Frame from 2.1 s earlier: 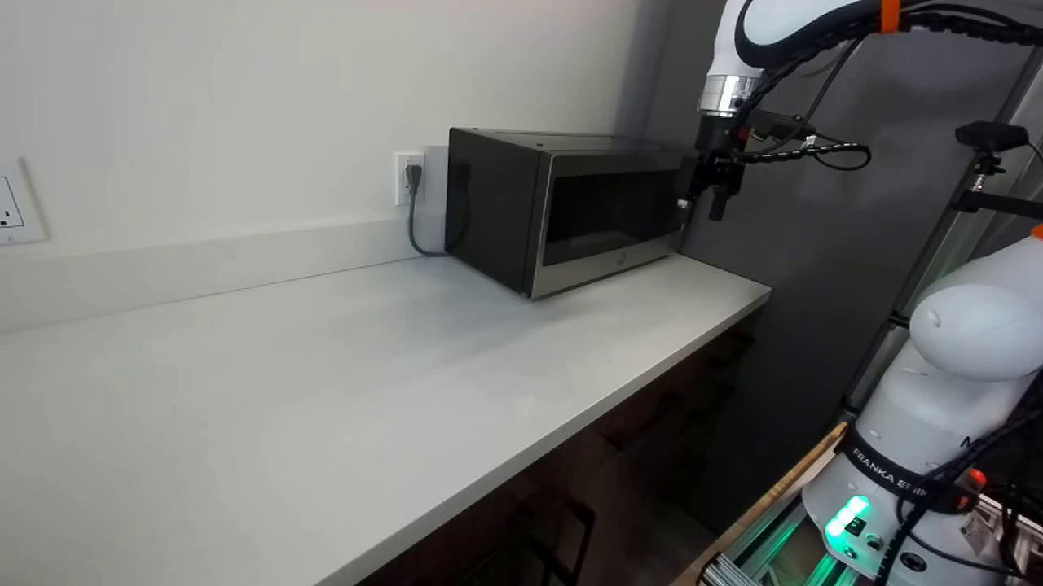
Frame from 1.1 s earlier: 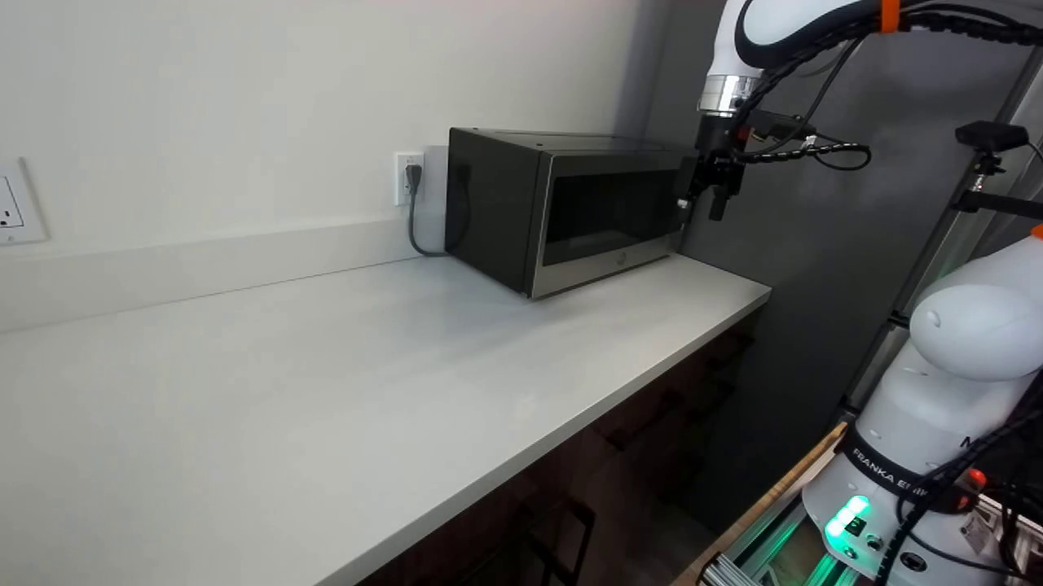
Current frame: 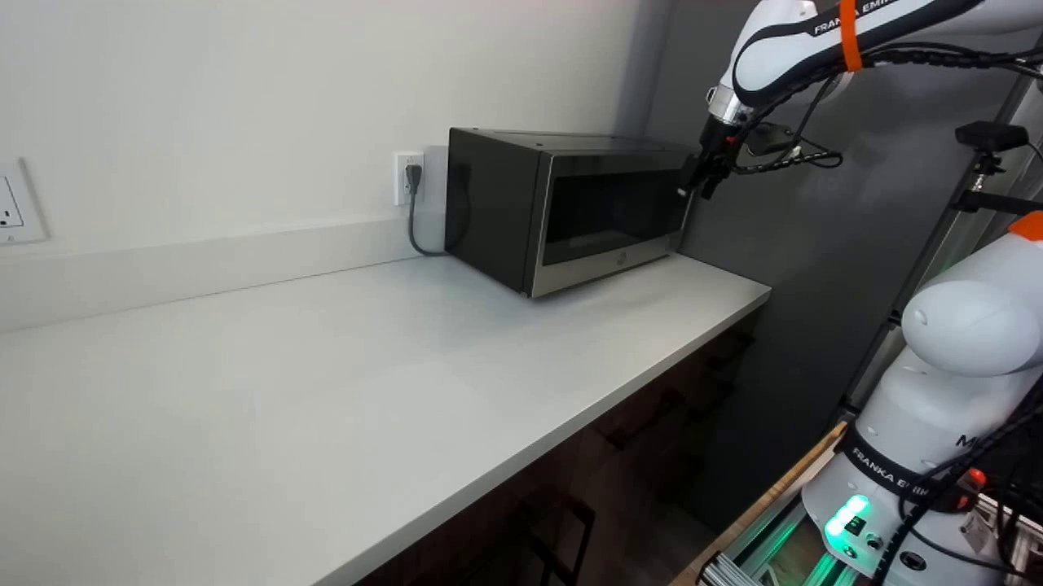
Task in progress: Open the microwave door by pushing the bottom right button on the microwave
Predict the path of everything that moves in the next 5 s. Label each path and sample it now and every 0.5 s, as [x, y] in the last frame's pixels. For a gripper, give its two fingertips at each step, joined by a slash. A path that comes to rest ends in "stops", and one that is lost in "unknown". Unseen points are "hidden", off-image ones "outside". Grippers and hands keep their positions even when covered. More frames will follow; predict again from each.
gripper: [704, 199]/[680, 207] [697, 223]/[676, 231] [689, 234]/[669, 239] [694, 232]/[675, 239] [683, 240]/[677, 243] [679, 241]/[678, 241] [683, 249]/[683, 249] [676, 241]/[676, 241] stops

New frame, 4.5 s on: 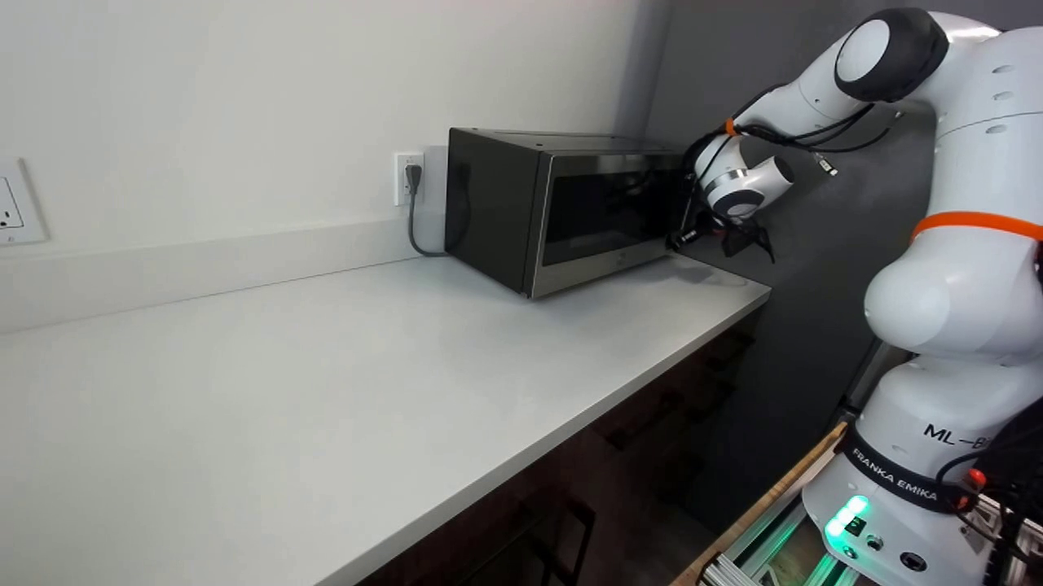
gripper: [673, 250]/[673, 250] [673, 248]/[673, 248] [673, 247]/[673, 247] [670, 244]/[670, 244] [673, 245]/[673, 245] [699, 269]/[698, 270] [719, 282]/[718, 282] [730, 282]/[730, 282] [714, 219]/[713, 219] [718, 176]/[718, 176] [712, 150]/[712, 150]

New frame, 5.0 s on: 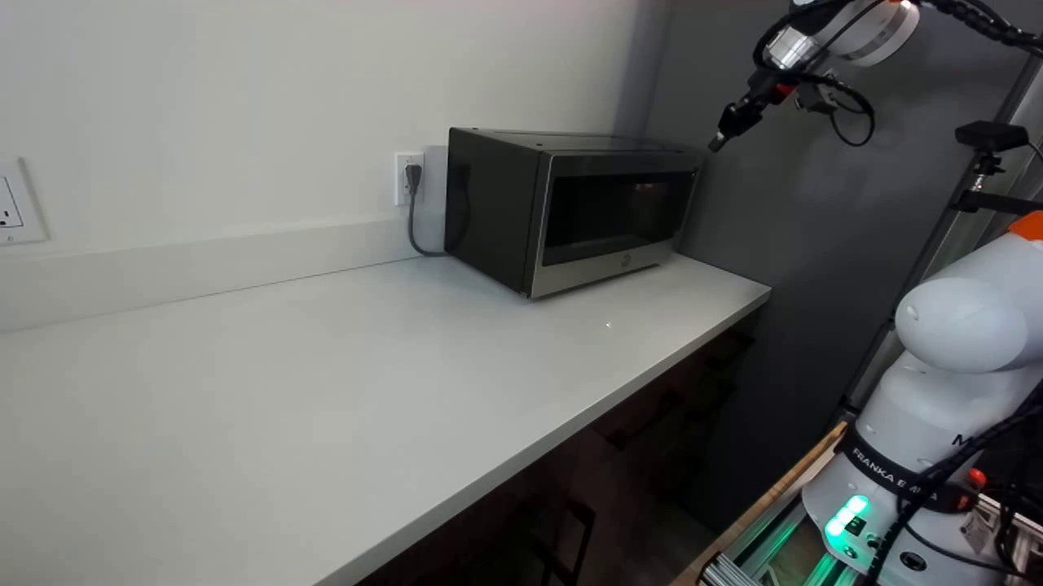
black and steel microwave door: [614, 221] [614, 221] [614, 221] [614, 221] [614, 221] [618, 222] [629, 225] [648, 230] [670, 240] [691, 255] [702, 278]
gripper: [712, 150]/[712, 150] [707, 122]/[706, 122] [684, 125]/[684, 125] [671, 138]/[671, 138] [667, 151]/[667, 151] [671, 153]/[671, 153] [694, 159]/[694, 159] [706, 149]/[705, 149] [714, 143]/[712, 142] [720, 136]/[707, 132] [726, 132]/[706, 125]

